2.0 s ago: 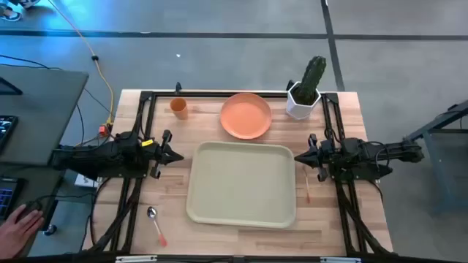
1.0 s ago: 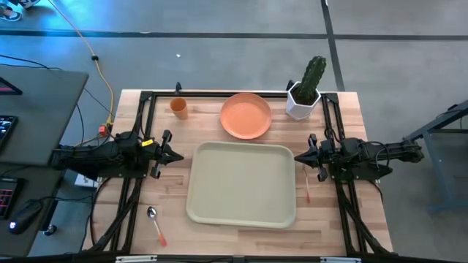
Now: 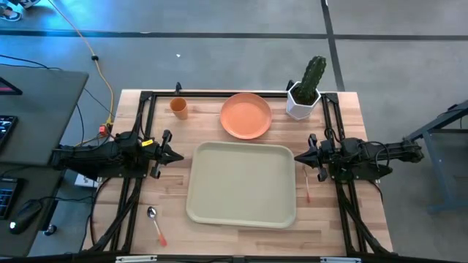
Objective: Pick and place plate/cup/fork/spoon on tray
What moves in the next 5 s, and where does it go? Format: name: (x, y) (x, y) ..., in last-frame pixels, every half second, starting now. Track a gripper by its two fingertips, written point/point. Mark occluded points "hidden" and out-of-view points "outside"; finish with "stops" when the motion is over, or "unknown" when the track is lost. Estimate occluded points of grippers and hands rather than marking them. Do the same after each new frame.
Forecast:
robot's left gripper: (184, 159)/(184, 159) (184, 159)/(184, 159) (185, 152)/(185, 153) (182, 145)/(182, 145) (179, 128)/(179, 128) (185, 126)/(185, 127) (189, 107)/(192, 111) (193, 101)/(196, 104) stops
robot's right gripper: (294, 159)/(294, 159) (294, 159)/(294, 159) (294, 159)/(294, 159) (295, 149)/(295, 149) (303, 124)/(303, 124) (295, 110)/(295, 110) (284, 98)/(284, 98) (268, 114)/(278, 114) (265, 118)/(275, 119) (263, 119)/(272, 120) (267, 119)/(269, 120)

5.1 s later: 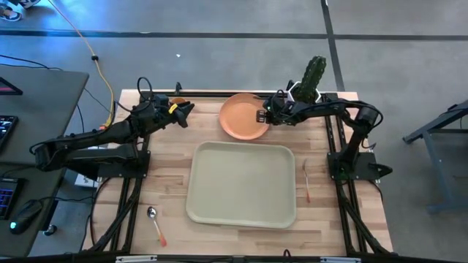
orange plate: (245, 116) (242, 121) (244, 119) (243, 134) (240, 177) (240, 187) (243, 186) stops
robot's left gripper: (190, 102)/(194, 104) (193, 109)/(197, 112) (194, 113)/(197, 116) (199, 121)/(202, 123) (201, 135)/(204, 137) (202, 141)/(205, 144) (202, 141)/(205, 144) (203, 140)/(205, 142) (204, 146)/(206, 149) stops
robot's right gripper: (267, 120)/(267, 120) (265, 120)/(265, 120) (268, 115)/(268, 115) (267, 126)/(267, 126) (262, 165)/(262, 165) (261, 175)/(261, 175) (265, 171)/(265, 171) (264, 171)/(270, 166) (293, 172)/(291, 162) (308, 160)/(300, 154) (310, 161)/(303, 156)

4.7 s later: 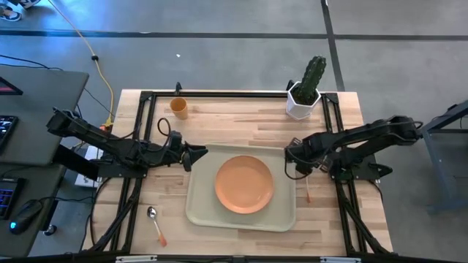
fork with orange handle: (306, 181) (306, 181) (306, 169) (311, 171) (308, 173) (277, 175) (264, 174) (263, 171) (260, 167) (257, 165) (257, 165)
robot's left gripper: (206, 148)/(208, 151) (206, 142)/(208, 145) (207, 135)/(210, 138) (208, 131)/(210, 134) (214, 131)/(216, 134) (239, 148)/(240, 153) (250, 158)/(250, 163) (263, 165)/(263, 170) stops
robot's right gripper: (310, 160)/(302, 155) (308, 161)/(303, 157) (305, 160)/(305, 159) (318, 161)/(318, 161) (318, 169)/(318, 169) (298, 174)/(298, 174) (286, 168)/(286, 168) (287, 167)/(287, 167) (286, 166)/(286, 166) (276, 160)/(276, 160) (280, 161)/(280, 161)

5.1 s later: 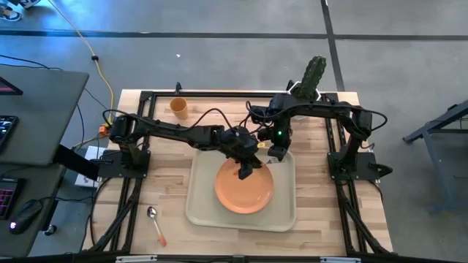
fork with orange handle: (257, 165) (257, 165) (257, 166) (256, 166) (248, 162) (216, 158) (207, 169) (202, 174) (200, 177) stops
robot's left gripper: (260, 165)/(261, 167) (258, 162)/(259, 164) (258, 167)/(259, 170) (258, 165)/(258, 165) (254, 156)/(254, 157) (218, 156)/(218, 156) (205, 166)/(205, 166) (203, 175)/(203, 175) (199, 177)/(201, 177) (197, 175)/(200, 175) (194, 181)/(196, 182)
robot's right gripper: (281, 161)/(281, 161) (281, 160)/(281, 160) (280, 159)/(280, 159) (279, 159)/(279, 159) (274, 150)/(275, 148) (274, 117)/(277, 113) (273, 117)/(277, 113) (272, 130)/(275, 126) (266, 134)/(269, 131) (264, 132)/(268, 128) (249, 156)/(251, 153)

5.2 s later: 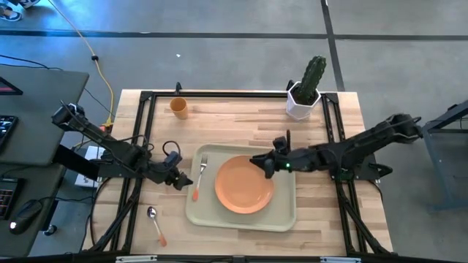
spoon with orange handle: (156, 226) (156, 226) (156, 226) (156, 226) (156, 226) (156, 226) (156, 226) (158, 224) (163, 221) (179, 207) (163, 204)
robot's left gripper: (190, 181)/(192, 182) (179, 197)/(179, 200) (146, 225)/(146, 228) (143, 224)/(144, 227) (151, 217)/(153, 219) (160, 229)/(160, 231) (157, 220)/(154, 227) (157, 221)/(155, 223) (163, 215)/(163, 215) (184, 204)/(184, 205) (169, 205)/(169, 205)
robot's right gripper: (250, 159)/(252, 157) (225, 172)/(227, 171) (199, 186)/(203, 185) (196, 189)/(200, 187) (204, 192)/(207, 191) (211, 193)/(214, 190) (212, 198)/(217, 194) (216, 207)/(221, 203) (221, 206)/(226, 202) (186, 216)/(188, 209) (181, 184)/(184, 180)

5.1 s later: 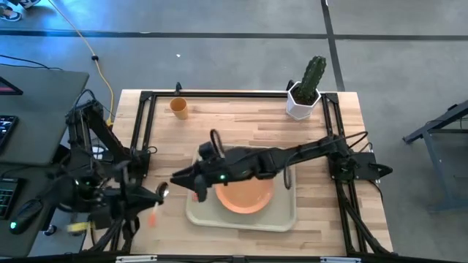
spoon with orange handle: (158, 204) (154, 201) (167, 192) (178, 183) (186, 174) (193, 165) (206, 171) (223, 191) (227, 178) (225, 169) (224, 166)
robot's left gripper: (163, 202)/(163, 202) (160, 195)/(160, 196) (174, 186)/(175, 187) (182, 181)/(182, 182) (169, 162)/(172, 171) (157, 175)/(159, 186) (173, 168)/(175, 176) (206, 179)/(208, 185) (218, 171)/(220, 175) (226, 158)/(227, 160) (226, 161)/(227, 163)
robot's right gripper: (173, 181)/(174, 177) (177, 172)/(175, 171) (179, 172)/(176, 171) (180, 174)/(178, 174) (175, 165)/(175, 165) (195, 152)/(195, 152) (222, 159)/(222, 159) (231, 177)/(231, 177) (234, 165)/(234, 165) (234, 156)/(234, 156) (233, 150)/(233, 150)

